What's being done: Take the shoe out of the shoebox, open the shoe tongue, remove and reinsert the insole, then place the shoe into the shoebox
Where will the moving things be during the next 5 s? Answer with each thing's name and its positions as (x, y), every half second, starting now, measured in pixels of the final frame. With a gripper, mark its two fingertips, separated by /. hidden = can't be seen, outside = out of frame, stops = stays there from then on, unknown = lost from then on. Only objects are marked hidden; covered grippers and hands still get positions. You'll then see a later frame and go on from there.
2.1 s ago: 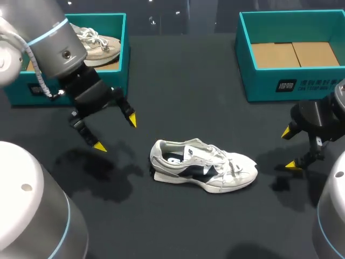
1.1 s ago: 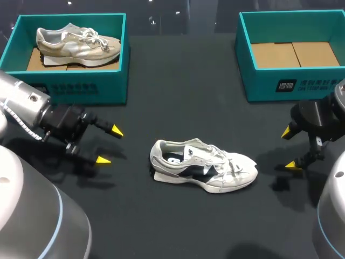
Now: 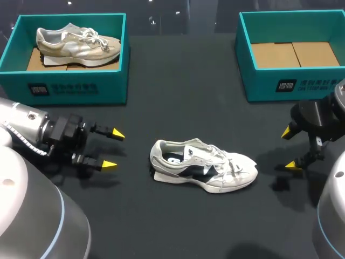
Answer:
robot's left gripper: (123, 141)/(116, 166) (134, 143)/(128, 167) (146, 147)/(139, 171) (153, 147)/(147, 171) (160, 149)/(154, 173) (166, 150)/(160, 174) (173, 152)/(168, 176) (178, 154)/(173, 178) (178, 155)/(174, 176) (177, 158)/(175, 179) (177, 158)/(175, 179)

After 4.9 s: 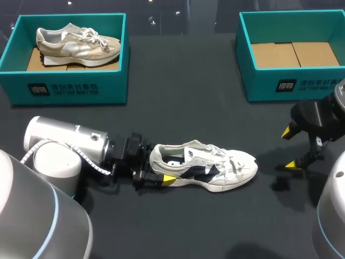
robot's right gripper: (289, 168)/(284, 141) (286, 163)/(285, 138) (261, 134)/(273, 118) (246, 130)/(266, 115) (208, 129)/(236, 118) (190, 135)/(220, 124) (183, 136)/(213, 125) (175, 144)/(205, 131) (172, 152)/(200, 135) (175, 156)/(203, 139) (178, 159)/(203, 141)

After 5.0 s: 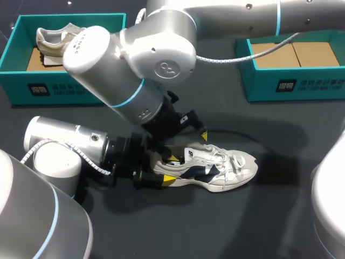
robot's right gripper: (178, 159)/(203, 141) (179, 161)/(203, 143) (184, 162)/(208, 145) (193, 157)/(206, 149) (194, 154)/(203, 149) (199, 154)/(200, 154) (210, 155)/(211, 155) (217, 154)/(218, 154) (230, 155)/(231, 155) (240, 156)/(242, 156) (238, 161)/(257, 158)

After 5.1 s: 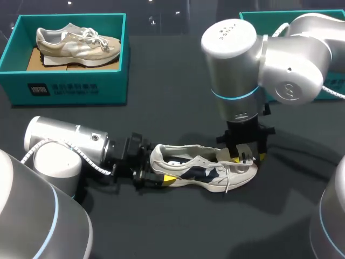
robot's right gripper: (239, 161)/(257, 158) (240, 149)/(256, 145) (227, 127)/(235, 120) (207, 124)/(207, 123) (210, 127)/(210, 127) (192, 134)/(192, 134) (179, 137)/(179, 137) (177, 145)/(177, 145) (176, 150)/(176, 150) (178, 159)/(178, 159) (188, 162)/(188, 162)

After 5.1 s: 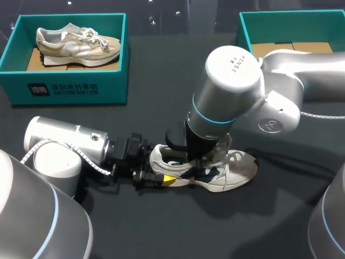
black insole with blue edge: (201, 168) (201, 168) (200, 168) (200, 169) (201, 169) (202, 169) (203, 168) (206, 165) (206, 163) (203, 162) (201, 161)
robot's right gripper: (189, 162)/(189, 161) (191, 166)/(191, 157) (189, 169)/(189, 160) (189, 171)/(189, 166) (187, 170)/(187, 169) (189, 171)/(189, 170) (195, 169)/(195, 168) (201, 165)/(201, 164) (203, 160)/(203, 159) (196, 153)/(196, 152) (190, 148)/(190, 147)

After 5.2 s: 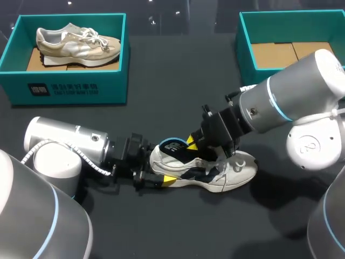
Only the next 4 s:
robot's right gripper: (188, 148)/(188, 147) (190, 153)/(187, 145) (191, 152)/(187, 140) (192, 155)/(182, 129) (183, 156)/(179, 131) (185, 154)/(182, 137) (181, 151)/(179, 143) (179, 149)/(177, 144) (175, 151)/(175, 150)

